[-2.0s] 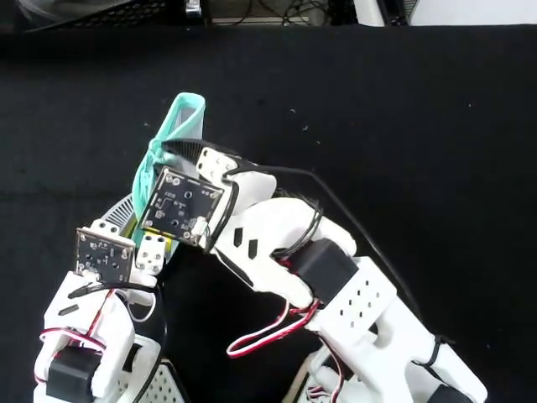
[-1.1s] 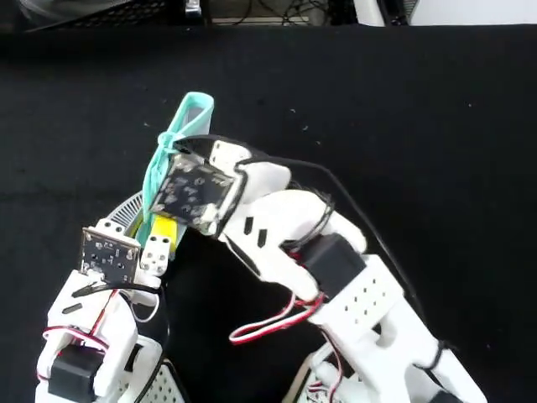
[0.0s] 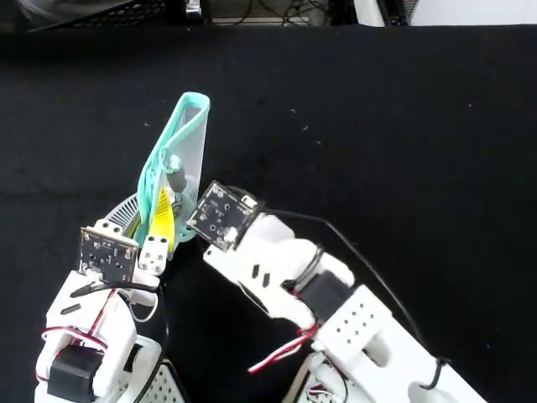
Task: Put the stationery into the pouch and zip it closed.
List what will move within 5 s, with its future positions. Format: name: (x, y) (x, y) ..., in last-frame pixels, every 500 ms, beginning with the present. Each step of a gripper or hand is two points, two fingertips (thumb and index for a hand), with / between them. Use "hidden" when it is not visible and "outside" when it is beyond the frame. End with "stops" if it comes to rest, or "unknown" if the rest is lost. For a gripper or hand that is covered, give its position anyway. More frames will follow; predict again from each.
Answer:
right gripper: (190, 221)/(194, 213) (194, 215)/(198, 208) (197, 209)/(202, 202) (201, 202)/(206, 196) (203, 176)/(209, 170) (206, 149)/(211, 143) (231, 103)/(237, 96) (257, 46)/(263, 39) outside outside outside

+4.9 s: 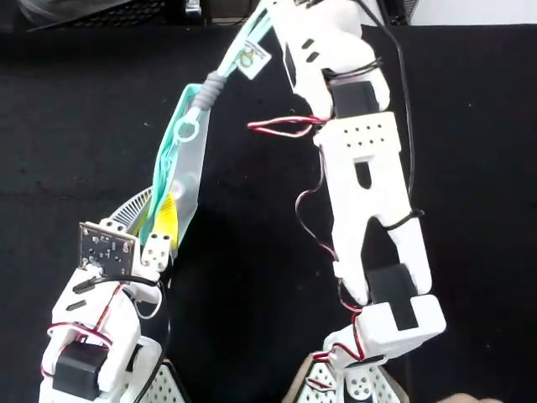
left gripper: (164, 185)/(171, 190) (165, 184)/(172, 189) (166, 184)/(173, 189) (166, 184)/(172, 188) (166, 185)/(173, 188) (167, 186)/(174, 189) (162, 181)/(175, 185) (153, 174)/(176, 178) (150, 171)/(167, 175) (154, 173)/(163, 177) (158, 174)/(167, 179)
human hand: outside outside (445, 401)/(406, 388) (482, 384)/(448, 346) (512, 365)/(488, 330) (494, 392)/(457, 382) (472, 401)/(428, 401) (456, 401)/(409, 401) (442, 401)/(394, 401) (473, 377)/(452, 339) (502, 397)/(464, 386)

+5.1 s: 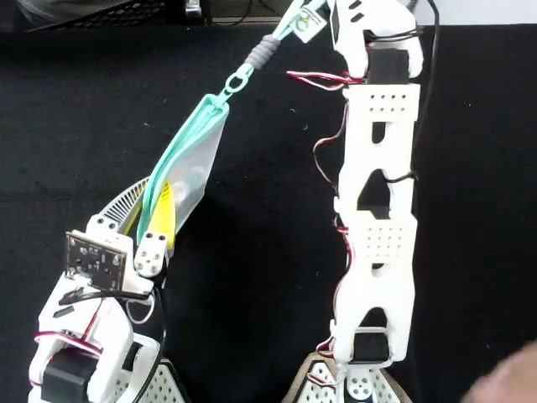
translucent pouch with mint trim: (181, 172) (180, 171) (175, 172) (164, 175) (131, 173) (112, 154) (197, 128) (222, 150) (235, 182) (233, 220) (232, 234)
left gripper: (159, 175)/(168, 180) (156, 175)/(165, 179) (147, 174)/(156, 177) (134, 176)/(142, 178) (93, 172)/(103, 175) (76, 123)/(86, 127) (190, 97)/(198, 102) (236, 126)/(244, 133) (242, 119)/(264, 137) (162, 134)/(187, 151) (112, 206)/(125, 211)
right gripper: outside outside (252, 42)/(277, 27) (286, 105)/(311, 90) (327, 200)/(346, 193) (324, 215)/(345, 209) (324, 216)/(345, 209) (331, 215)/(349, 210) (336, 215)/(352, 211) (336, 215)/(352, 211) (313, 224)/(328, 219)

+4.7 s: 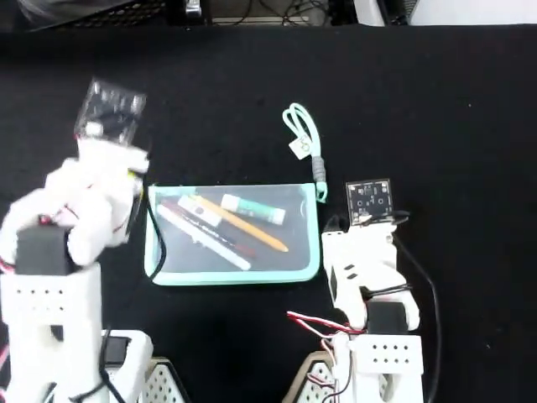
left gripper: (122, 161)/(141, 170) (105, 236)/(115, 238) (118, 245)/(127, 247) (102, 247)/(110, 248) (102, 249)/(110, 250) (102, 249)/(110, 250) (102, 249)/(110, 250) (138, 249)/(146, 251) (125, 249)/(133, 250) stops
right gripper: (336, 215)/(352, 211) (299, 230)/(312, 224) (302, 252)/(312, 247) (303, 252)/(313, 247) (303, 252)/(313, 247) (303, 252)/(313, 247) (324, 259)/(334, 254) (365, 254)/(374, 254) stops

